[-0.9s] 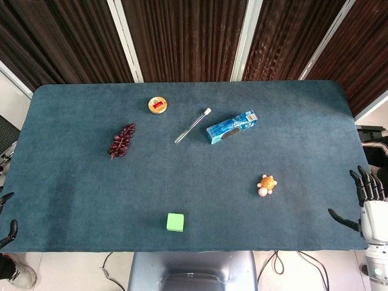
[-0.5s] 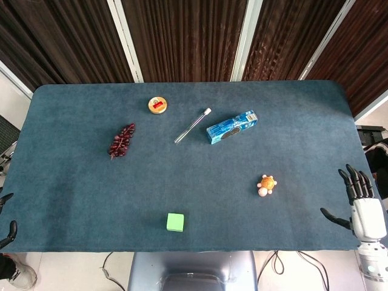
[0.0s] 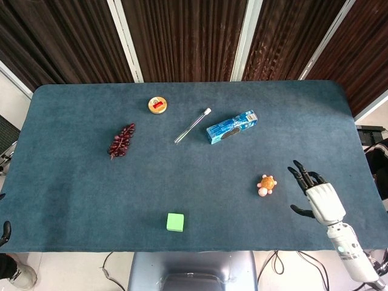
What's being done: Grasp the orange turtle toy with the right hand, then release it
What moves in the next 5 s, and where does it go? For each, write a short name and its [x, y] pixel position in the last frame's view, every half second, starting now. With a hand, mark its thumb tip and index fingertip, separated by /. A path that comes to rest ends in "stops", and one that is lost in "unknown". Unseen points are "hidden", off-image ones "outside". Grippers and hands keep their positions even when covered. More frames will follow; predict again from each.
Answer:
orange turtle toy: [267, 185] [267, 185] [266, 185] [267, 184] [269, 183] [268, 178] stops
right hand: [292, 206]/[289, 168] [277, 195]/[270, 170] [272, 194]/[267, 175] [269, 191]/[266, 178] [271, 188]/[270, 179] [269, 183]/[269, 175] [272, 190]/[266, 154] [276, 184]/[273, 147] [277, 184]/[275, 147] [273, 186]/[271, 154] [267, 186]/[264, 166]

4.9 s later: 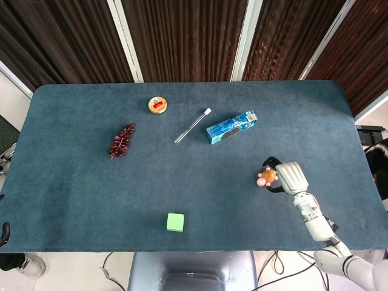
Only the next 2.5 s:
right hand: [267, 187]/[263, 165] [266, 183]/[266, 170] [267, 181]/[273, 176] [270, 180]/[271, 155] [281, 186]/[283, 149] [312, 197]/[324, 159]

